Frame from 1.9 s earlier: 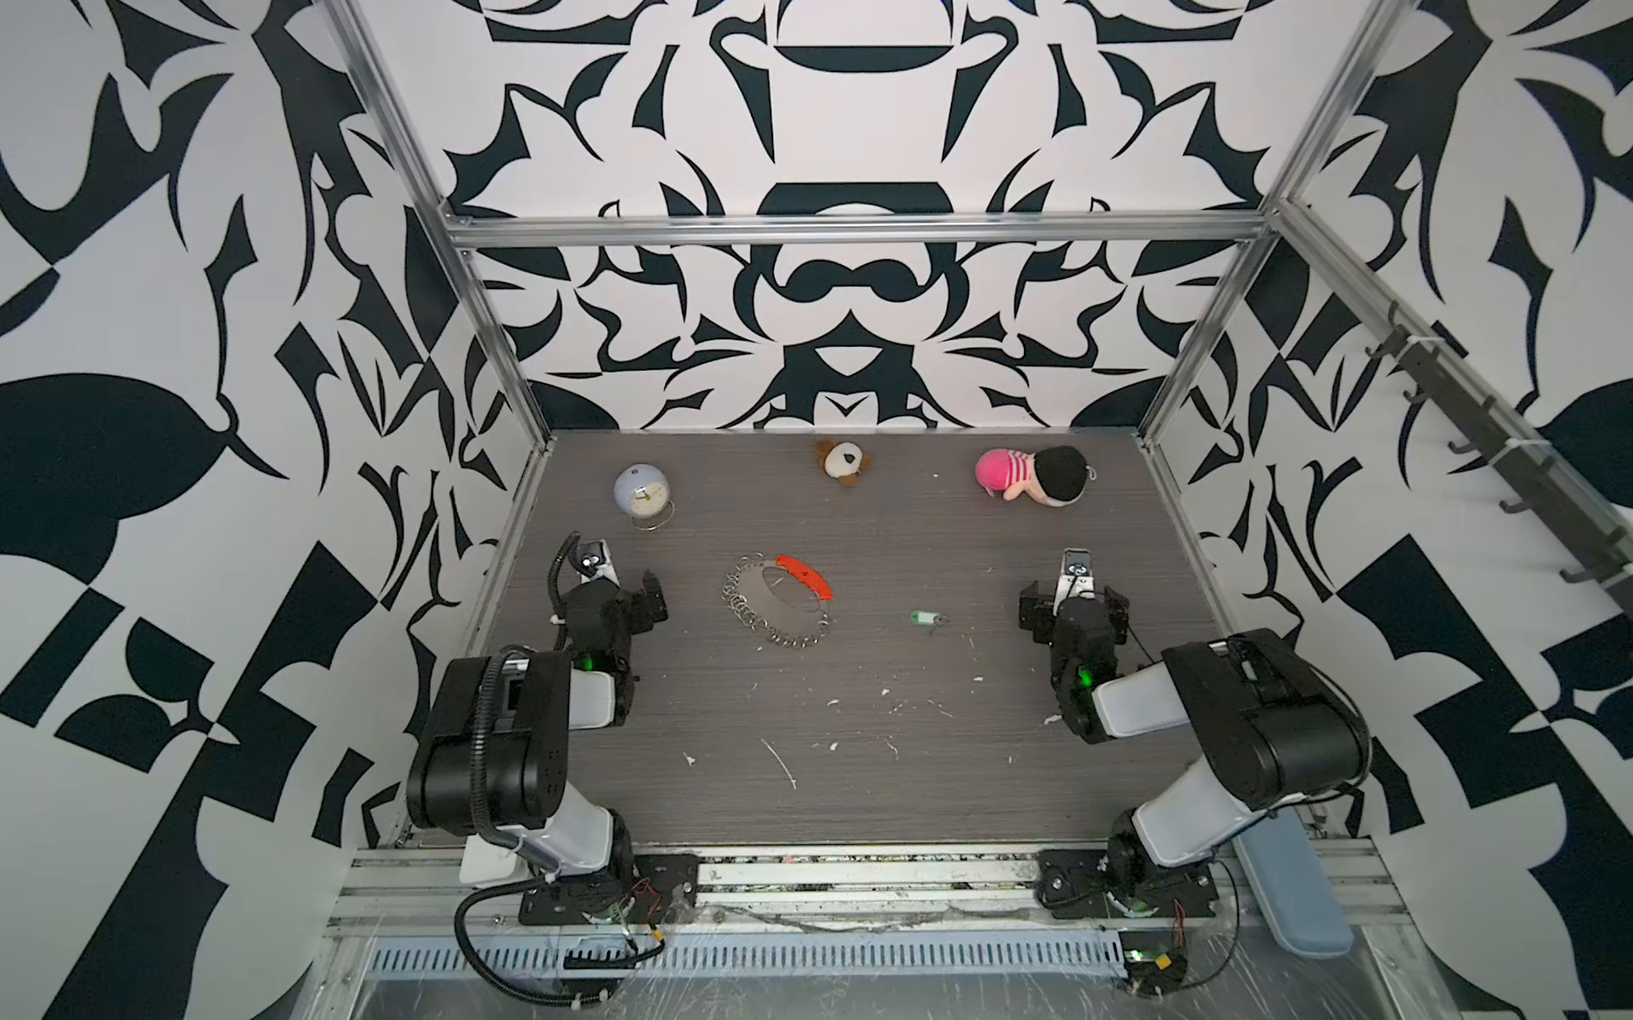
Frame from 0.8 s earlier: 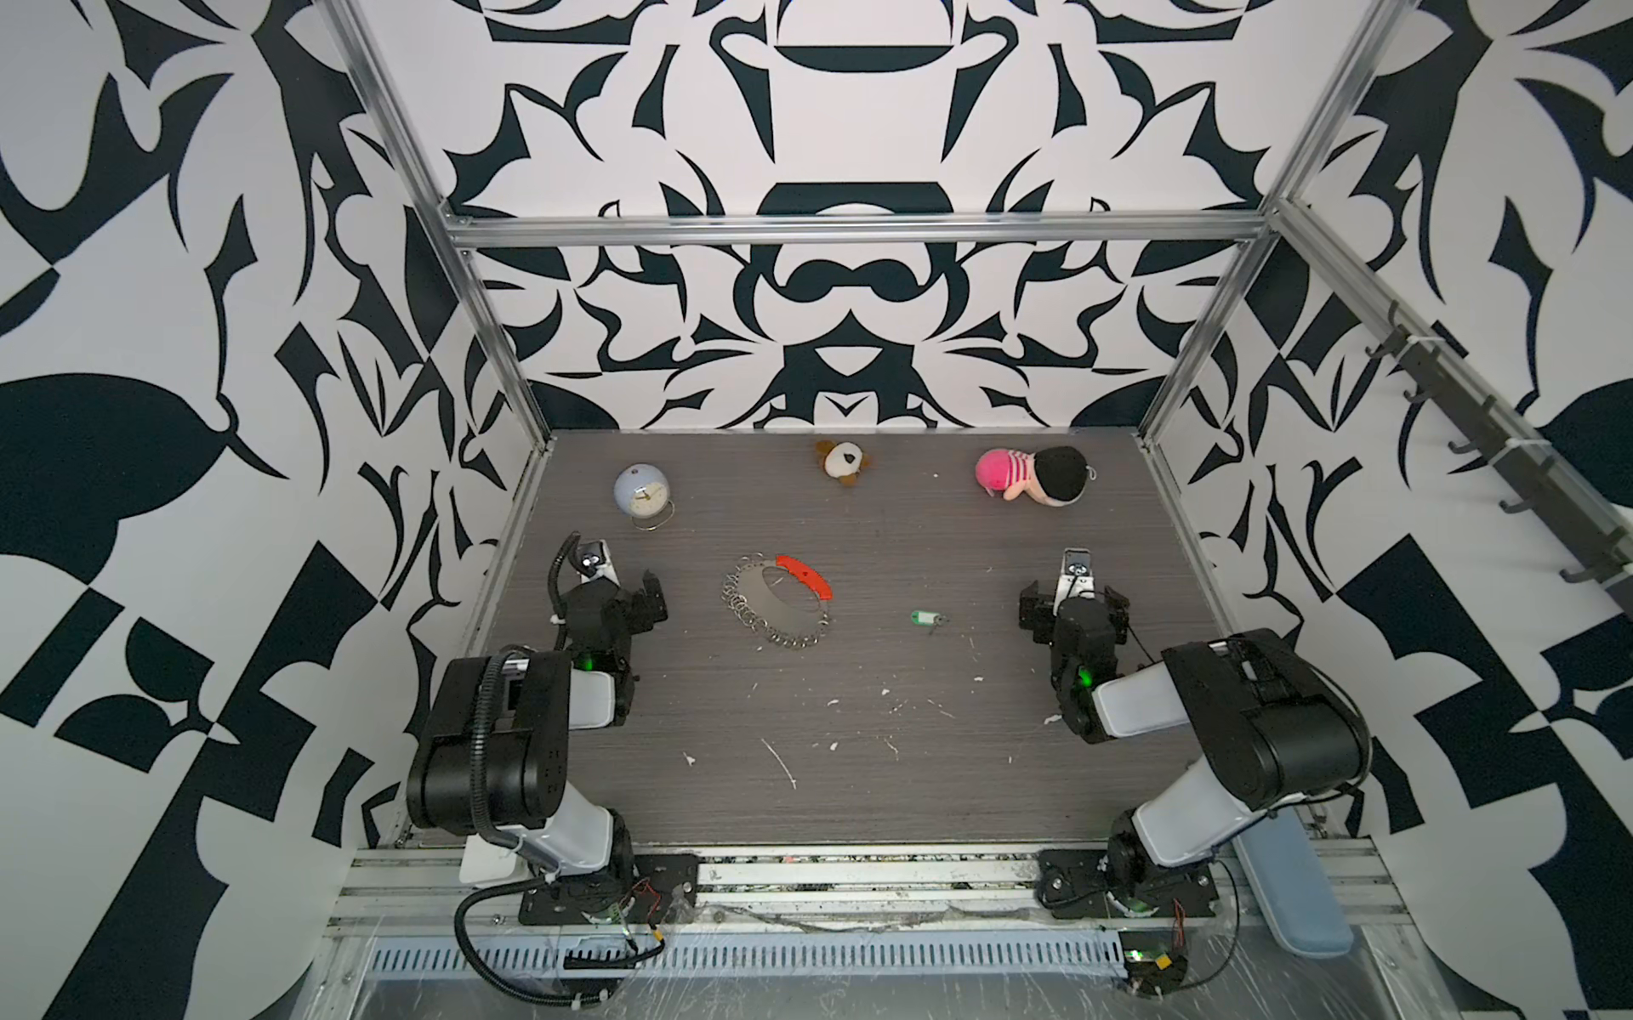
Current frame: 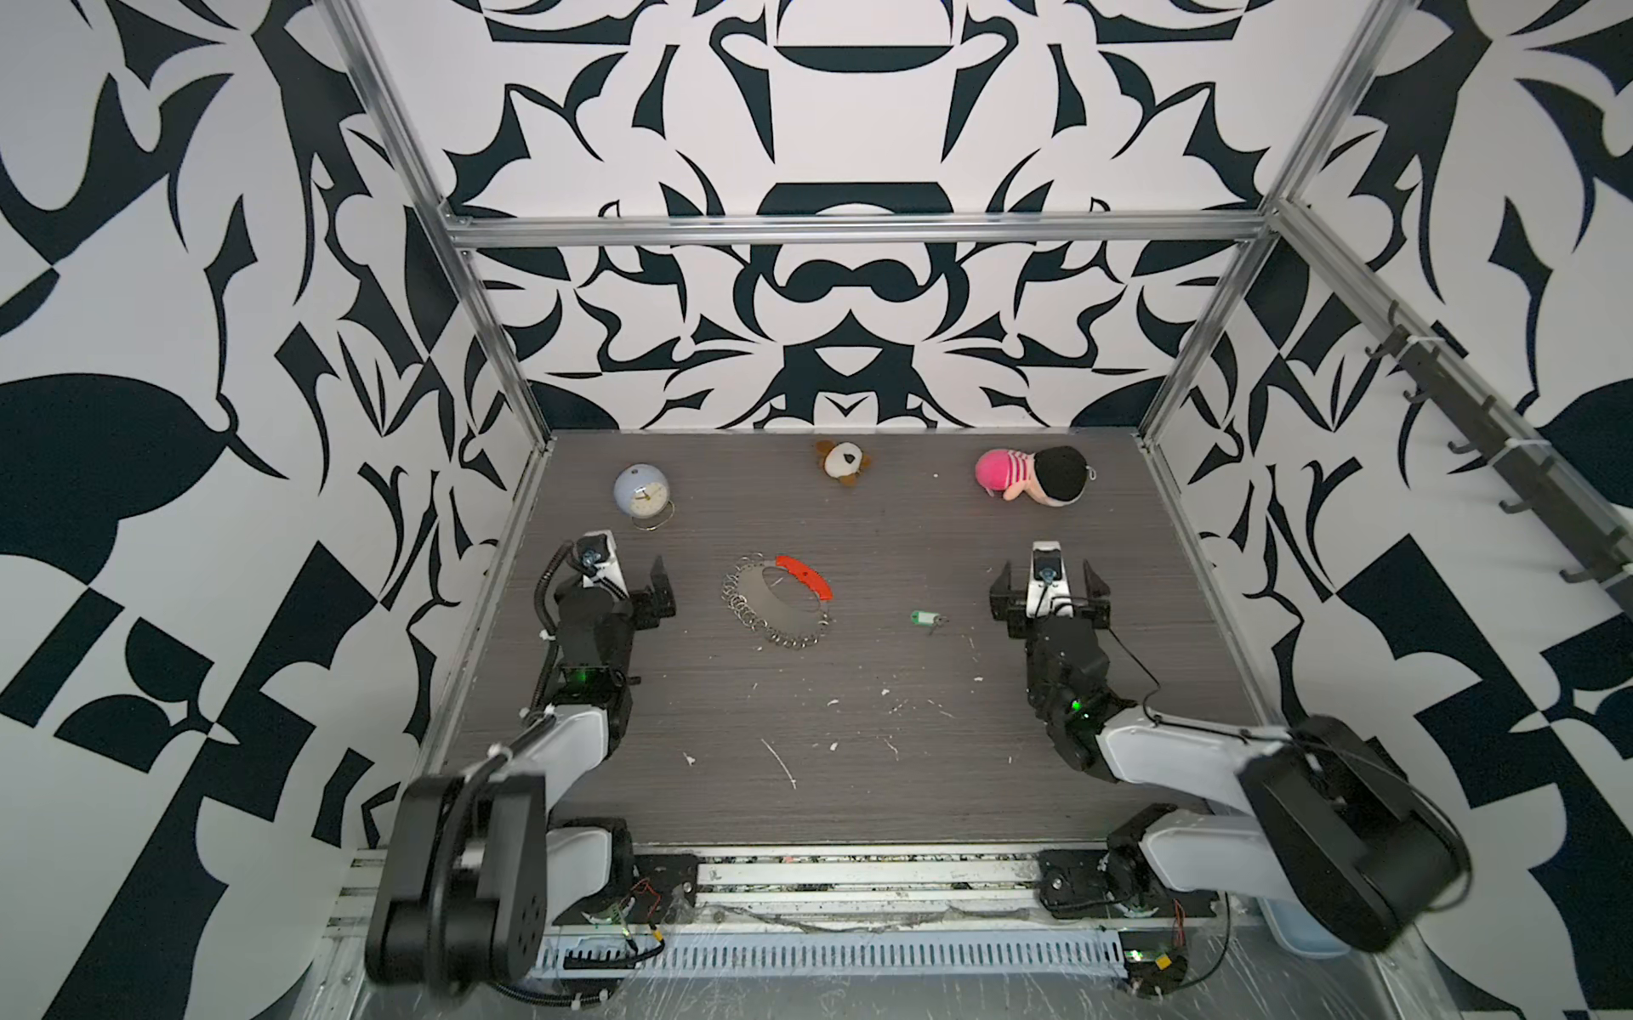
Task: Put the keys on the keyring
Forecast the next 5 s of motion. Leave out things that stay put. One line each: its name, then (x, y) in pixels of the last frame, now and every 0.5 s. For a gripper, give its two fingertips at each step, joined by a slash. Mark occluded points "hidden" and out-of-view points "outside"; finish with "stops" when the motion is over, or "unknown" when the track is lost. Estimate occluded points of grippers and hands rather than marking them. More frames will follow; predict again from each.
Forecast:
left gripper: (574, 561)/(658, 556) (582, 520)/(646, 515) (719, 553)/(753, 546) (754, 575)/(781, 568) (789, 597)/(809, 589) (816, 616)/(832, 608) stops
right gripper: (1008, 561)/(1087, 561) (995, 535)/(1067, 538) (964, 597)/(995, 594) (966, 591)/(993, 591) stops

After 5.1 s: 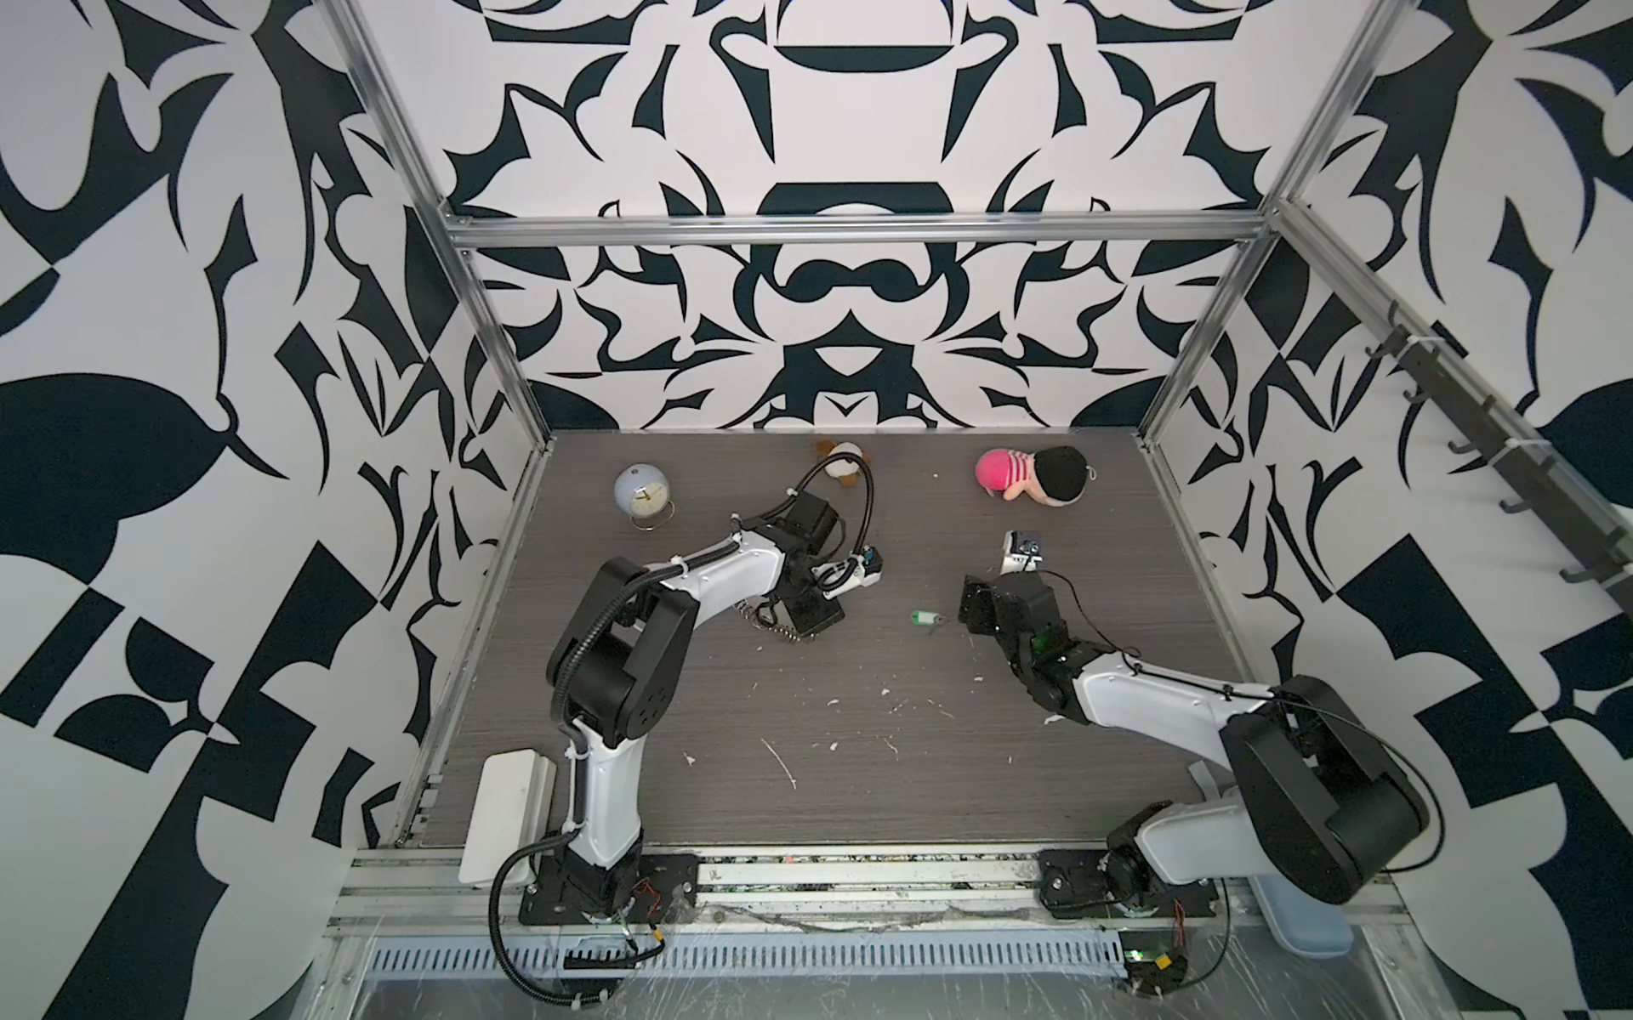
large metal keyring with red handle: (791, 597) (880, 594) (843, 589) (858, 578) (866, 594) (867, 581) (853, 566) (848, 566) (841, 564) (837, 564) (837, 541)
left gripper: (827, 609)/(837, 602) (847, 543)/(850, 548) (865, 530)/(865, 538) (876, 530)/(876, 538) (878, 530)/(878, 538) (867, 519)/(867, 529) (861, 514)/(861, 522) (858, 513)/(858, 520) (846, 504)/(846, 514) (832, 507)/(832, 515) (824, 510)/(824, 520)
right gripper: (967, 579)/(987, 584) (970, 566)/(977, 576) (918, 555)/(923, 566) (889, 554)/(892, 564) (881, 547)/(883, 557) (878, 543)/(881, 554) (876, 527)/(878, 537) (866, 518)/(869, 529) (856, 509)/(859, 519) (842, 510)/(845, 520) (855, 497)/(857, 505)

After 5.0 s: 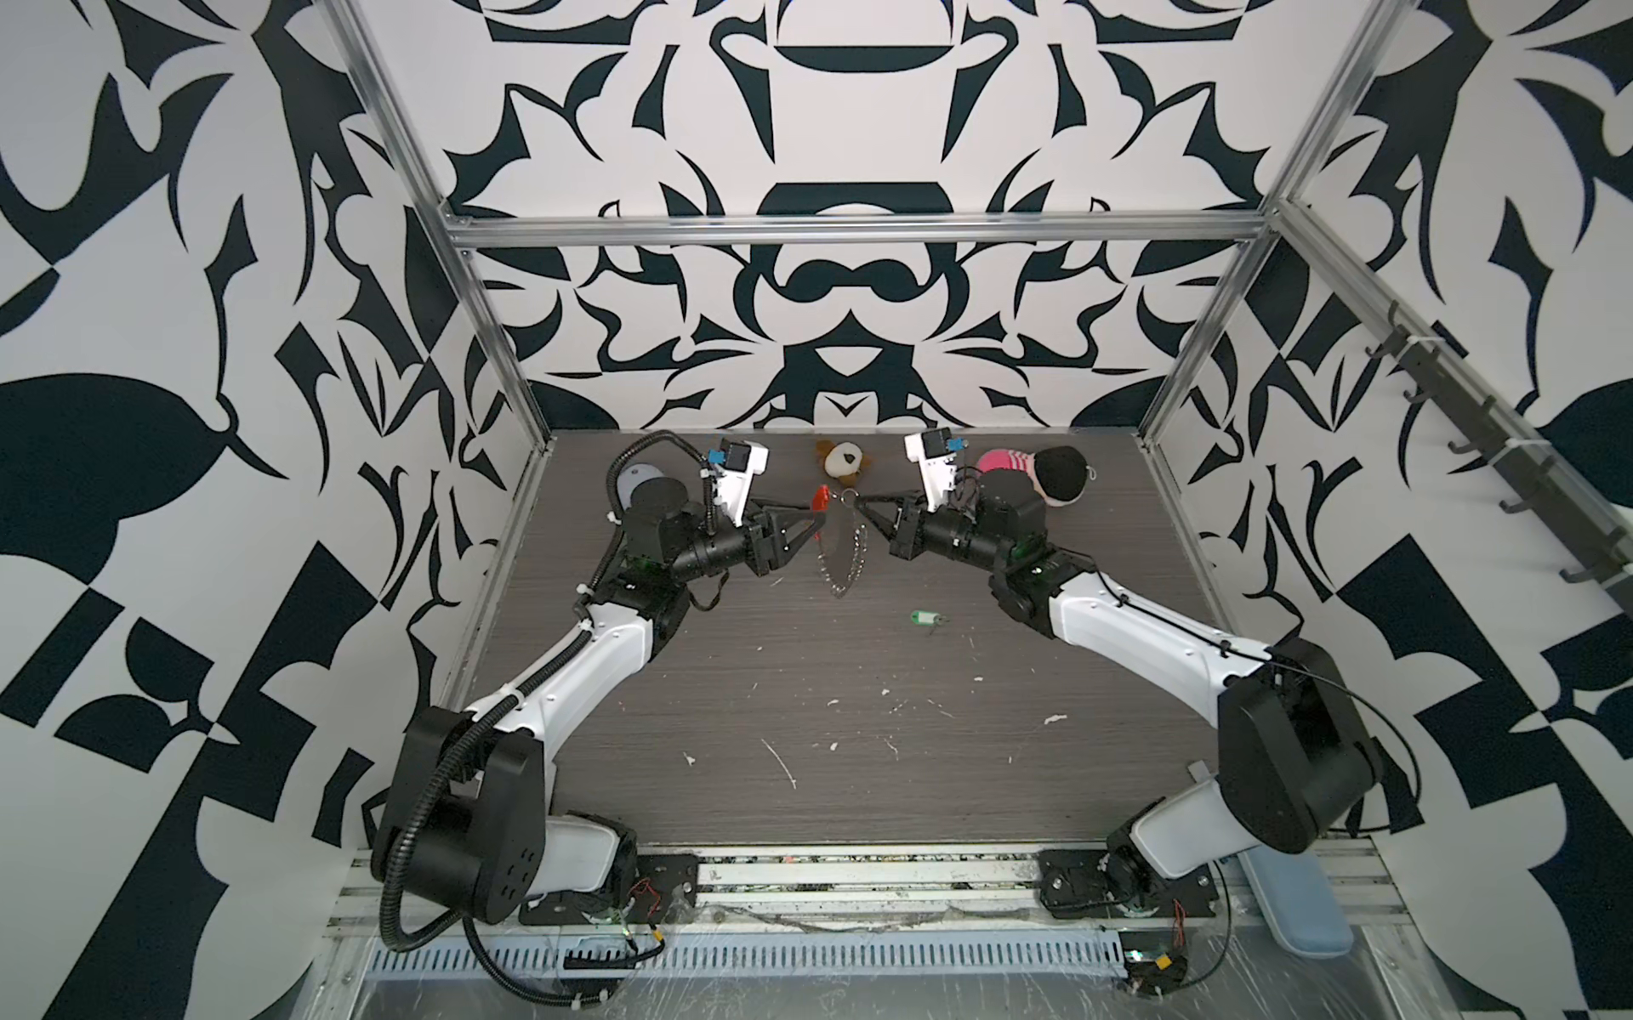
large metal keyring with red handle: (837, 541) (878, 479) (846, 479) (847, 483) (846, 480) (845, 477) (847, 489) (847, 539) (846, 552) (828, 566) (811, 597)
left gripper: (824, 510)/(824, 520) (791, 431)/(791, 439) (717, 421)/(717, 430) (707, 433)/(707, 441) (725, 432)/(725, 440) (743, 431)/(743, 439) (780, 416)/(780, 424) (801, 417)/(801, 425) (788, 465)/(788, 473) (781, 482)/(781, 490) (754, 488)/(754, 496)
right gripper: (855, 497)/(857, 505) (875, 439)/(878, 446) (866, 440)/(869, 448) (859, 448)/(862, 455) (852, 434)/(855, 441) (846, 420)/(848, 428) (836, 429)/(839, 436) (836, 425)/(839, 435) (839, 511)/(844, 518) (826, 556)/(833, 564) (810, 559)/(820, 567)

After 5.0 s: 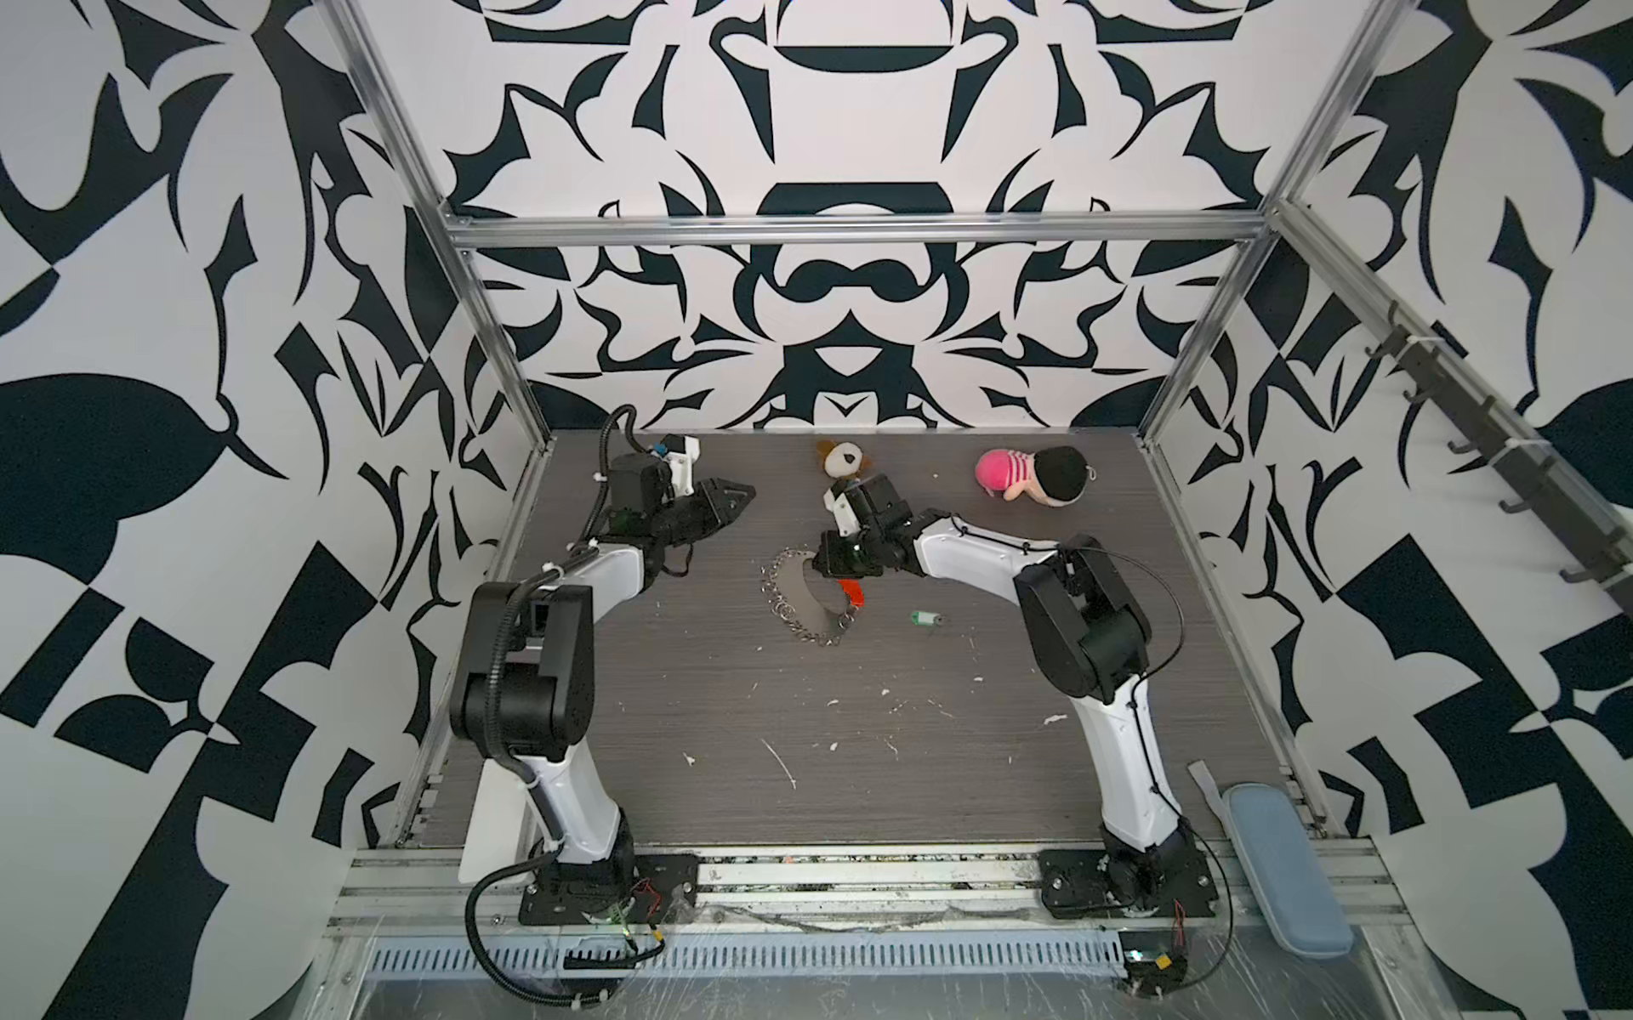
large metal keyring with red handle: (811, 597) (811, 597) (811, 596) (811, 595) (811, 594) (805, 592) (799, 584) (776, 484) (793, 518) (791, 482) (788, 454)
left gripper: (755, 487)/(755, 495) (736, 498)/(736, 505) (732, 500)/(732, 507) (730, 500)/(730, 507) (730, 500)/(730, 507) (730, 500)/(730, 507) (730, 500)/(730, 507) (722, 464)/(722, 472) (727, 413)/(727, 421) (763, 416)/(763, 423) (768, 421)/(768, 428)
right gripper: (811, 561)/(822, 569) (788, 544)/(799, 554) (778, 548)/(788, 558) (778, 544)/(788, 554) (776, 543)/(786, 553) (770, 545)/(780, 555) (763, 546)/(771, 556) (786, 454)/(788, 462) (786, 446)/(788, 454) (781, 439)/(783, 446) (783, 423)/(786, 433)

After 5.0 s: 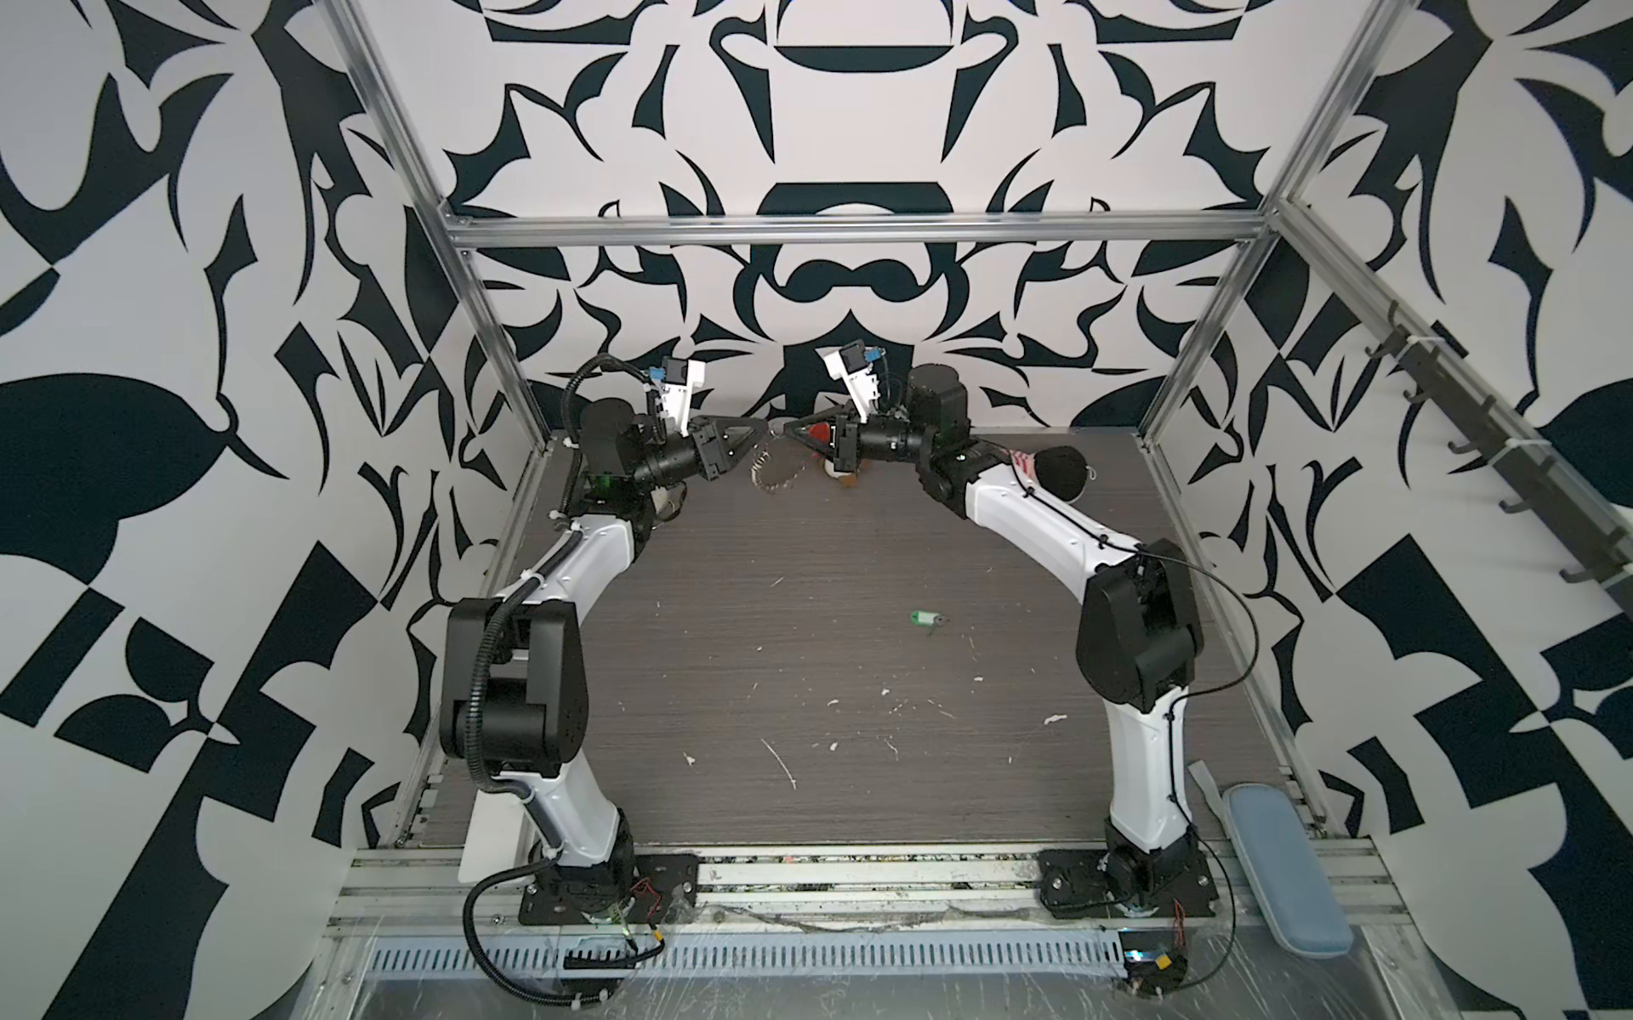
large metal keyring with red handle: (788, 454) (784, 486) (789, 466) (783, 463) (783, 458) (780, 466) (784, 477) (794, 486) (786, 456) (810, 471) (790, 467)
left gripper: (768, 421)/(768, 428) (770, 422)/(770, 430) (769, 415)/(769, 425) (773, 412)/(773, 420) (773, 409)/(773, 417) (773, 408)/(773, 416) (773, 419)/(773, 427) (791, 436)/(791, 443) (792, 424)/(796, 432) (790, 408)/(795, 415) (795, 406)/(800, 413)
right gripper: (783, 423)/(786, 433) (786, 420)/(788, 428) (783, 418)/(786, 426) (783, 415)/(785, 425) (780, 412)/(782, 420) (781, 409)/(784, 418) (804, 414)/(807, 426) (840, 410)/(845, 422) (821, 432)/(826, 443) (809, 429)/(814, 440) (809, 422)/(812, 435)

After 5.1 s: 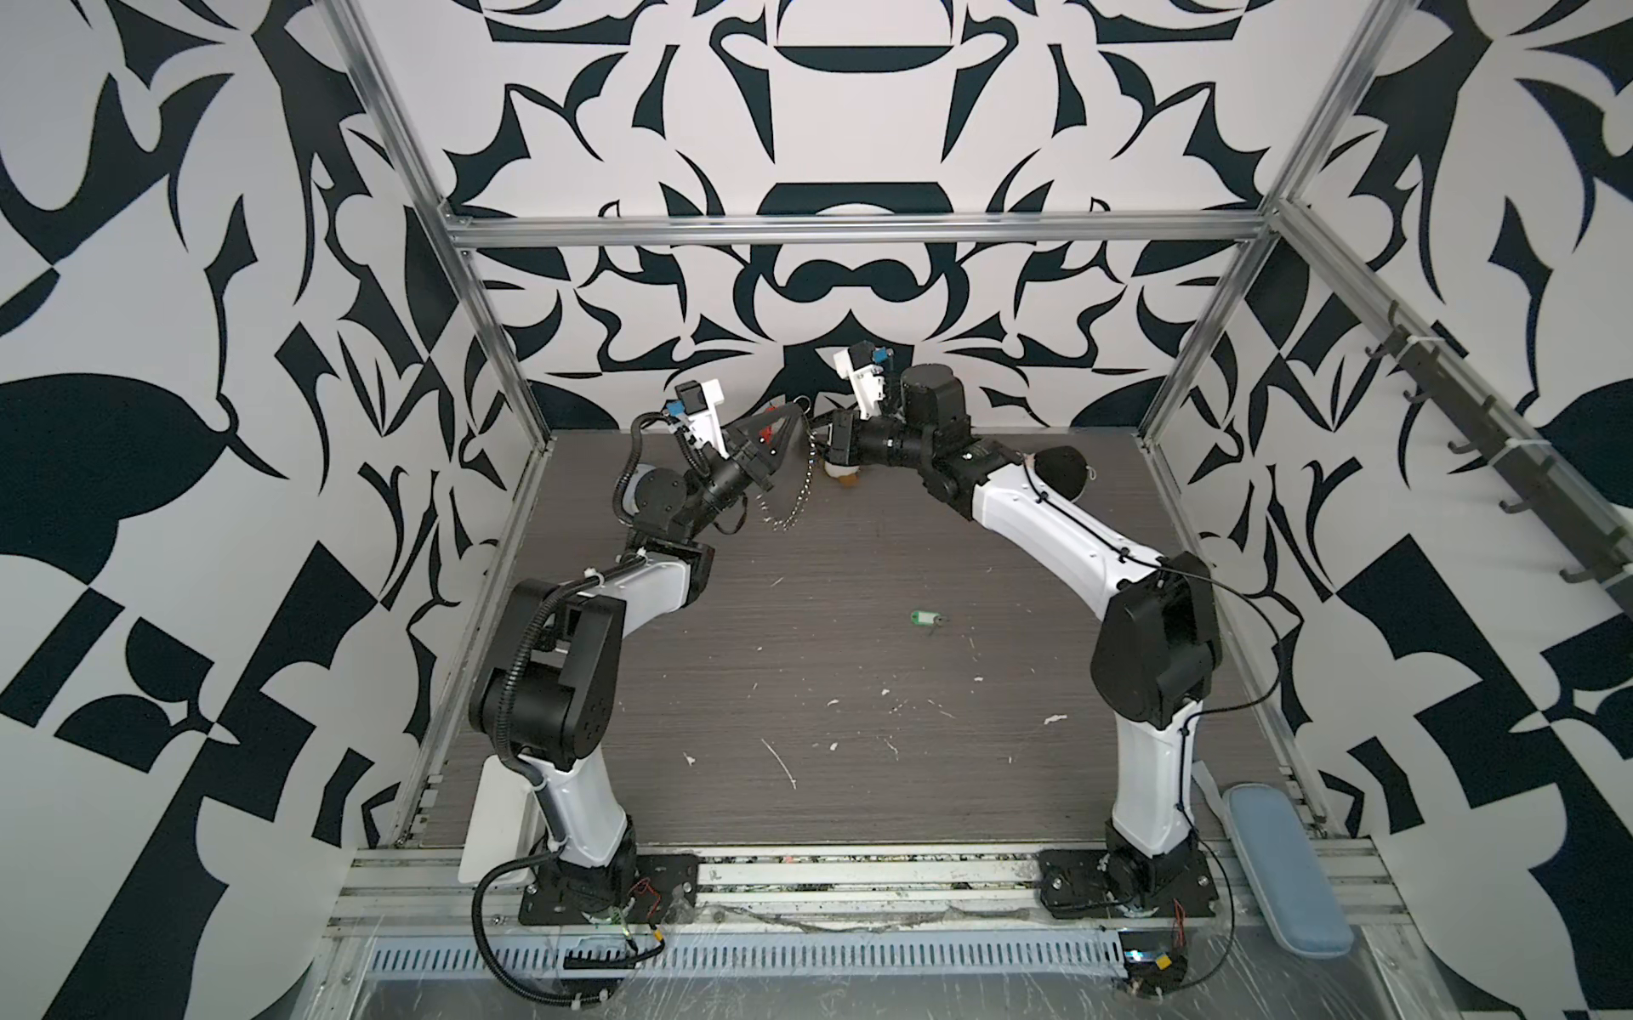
large metal keyring with red handle: (786, 467) (786, 467) (821, 449) (815, 454) (799, 463) (803, 448) (809, 449) (797, 459) (795, 450) (812, 455) (827, 459)
left gripper: (796, 405)/(801, 413) (796, 405)/(801, 413) (806, 400)/(809, 408) (805, 400)/(808, 408) (801, 399)/(803, 407) (798, 395)/(801, 403) (796, 395)/(799, 403) (795, 395)/(798, 403) (789, 397)/(791, 405) (777, 406)/(778, 414) (768, 413)/(768, 421)
right gripper: (809, 421)/(811, 433) (809, 421)/(811, 433) (826, 400)/(828, 409) (820, 391)/(822, 401) (811, 395)/(814, 404) (813, 395)/(816, 407) (819, 393)/(821, 403) (805, 393)/(807, 402) (801, 394)/(804, 402) (815, 403)/(818, 413) (827, 411)/(829, 421)

